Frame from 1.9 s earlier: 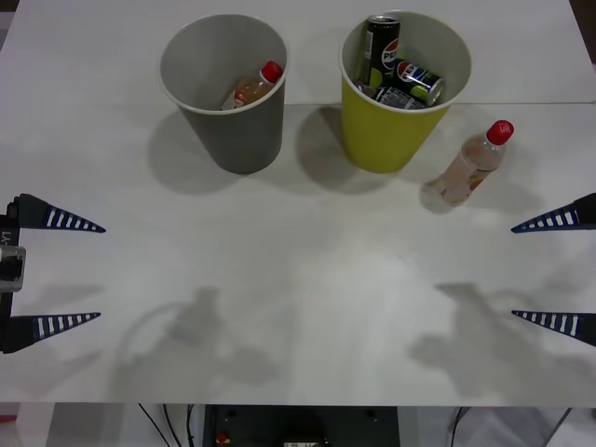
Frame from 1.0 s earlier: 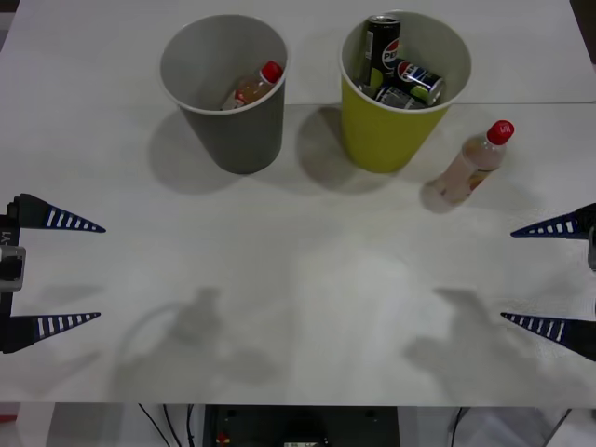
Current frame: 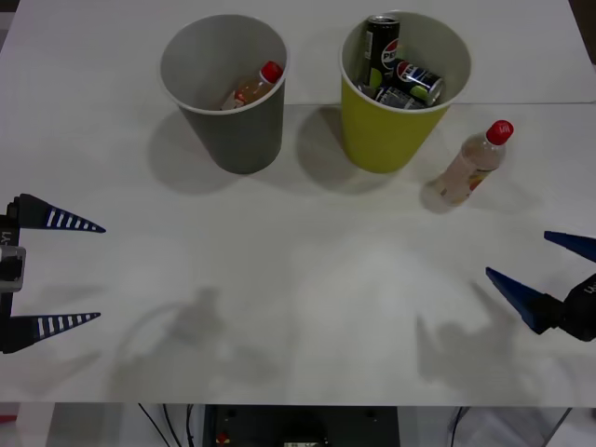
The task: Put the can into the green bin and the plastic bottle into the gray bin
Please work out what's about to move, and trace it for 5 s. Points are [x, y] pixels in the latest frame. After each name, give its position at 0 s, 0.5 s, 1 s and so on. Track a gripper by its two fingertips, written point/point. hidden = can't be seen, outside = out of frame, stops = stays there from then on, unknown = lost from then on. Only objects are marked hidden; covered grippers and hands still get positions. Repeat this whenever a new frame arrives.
plastic bottle with red cap: [471, 167] [471, 167] [471, 167] [471, 167] [471, 167] [471, 167] [474, 165] [477, 163] [483, 160] [488, 171] [515, 153]
robot's right gripper: [493, 269]/[547, 237] [492, 251]/[550, 240] [470, 230]/[525, 224] [459, 206]/[513, 202] [450, 188]/[504, 183] [442, 169]/[496, 166] [439, 159]/[493, 155] [456, 158]/[474, 157] [462, 162]/[476, 161] [464, 183]/[477, 180] [481, 194]/[492, 189]

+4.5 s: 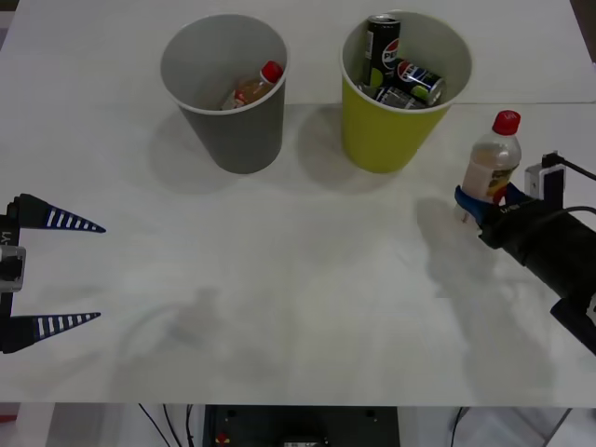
plastic bottle with red cap: [488, 171] [517, 152] [547, 133] [549, 110] [443, 71] [337, 32] [264, 12] [238, 19] [217, 39] [208, 69] [207, 69]
robot's right gripper: [464, 185]/[477, 181] [482, 194]/[494, 190] [515, 184]/[525, 182] [537, 139]/[547, 136] [450, 64]/[460, 60] [330, 20]/[342, 14] [231, 19]/[244, 11] [207, 22]/[219, 12] [200, 31]/[221, 12] [195, 36]/outside [265, 36]/outside

